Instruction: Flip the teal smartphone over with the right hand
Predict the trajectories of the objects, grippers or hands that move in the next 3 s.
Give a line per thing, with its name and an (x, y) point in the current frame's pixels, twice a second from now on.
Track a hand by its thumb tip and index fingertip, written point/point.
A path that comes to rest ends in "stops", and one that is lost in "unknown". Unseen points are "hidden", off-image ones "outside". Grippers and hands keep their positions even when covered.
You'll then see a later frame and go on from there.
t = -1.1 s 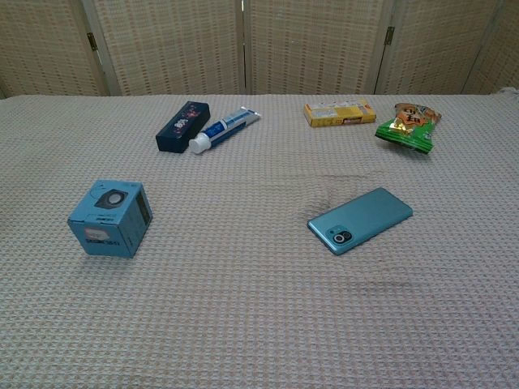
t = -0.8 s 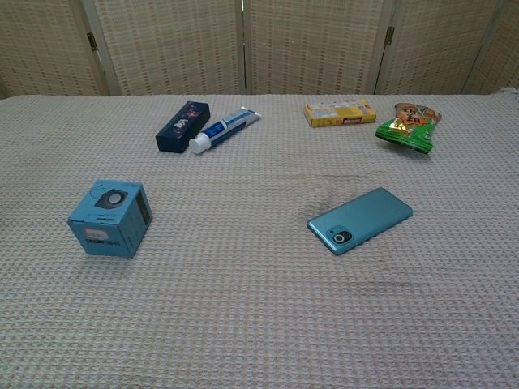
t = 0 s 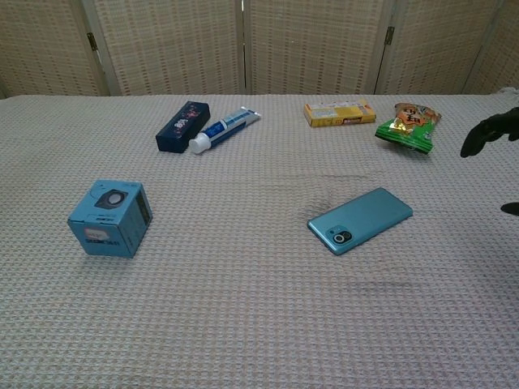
teal smartphone: (360, 220) (360, 220) (360, 220) (359, 219) (358, 216) (360, 201) (357, 194)
five-fingered robot hand: (502, 208)/(464, 155) (415, 232)/(380, 186) (388, 238)/(354, 198) (379, 236)/(346, 200) (375, 233)/(345, 202) (379, 208)/(349, 188) (370, 178)/(350, 171)

